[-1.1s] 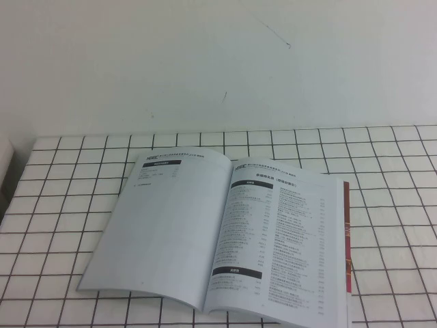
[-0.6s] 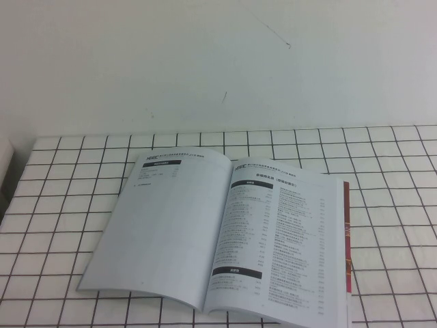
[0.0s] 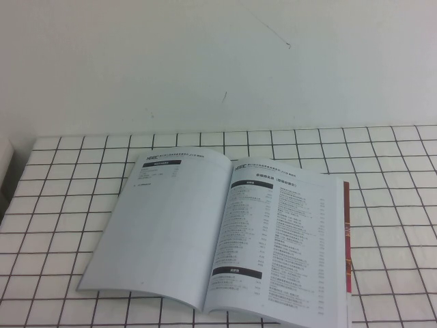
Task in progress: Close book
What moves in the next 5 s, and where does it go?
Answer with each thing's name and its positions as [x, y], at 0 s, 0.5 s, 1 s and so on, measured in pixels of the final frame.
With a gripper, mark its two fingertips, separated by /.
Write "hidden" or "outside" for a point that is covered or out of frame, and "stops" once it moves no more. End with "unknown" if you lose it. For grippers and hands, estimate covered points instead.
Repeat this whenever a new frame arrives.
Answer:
white HEEC catalogue book: [223, 235] [223, 235] [223, 235] [223, 235] [223, 235] [223, 235] [223, 235] [236, 232] [265, 234] [279, 237] [279, 239]
left gripper: outside outside outside outside [37, 201]/[37, 215] [93, 202]/[93, 212] [108, 217]/[108, 226] [140, 225]/[140, 233] [190, 189]/[190, 198] outside outside
right gripper: outside outside outside outside outside [315, 242]/[326, 259] [308, 266]/[315, 278] [306, 266]/[313, 277] [331, 248]/[339, 267] outside outside

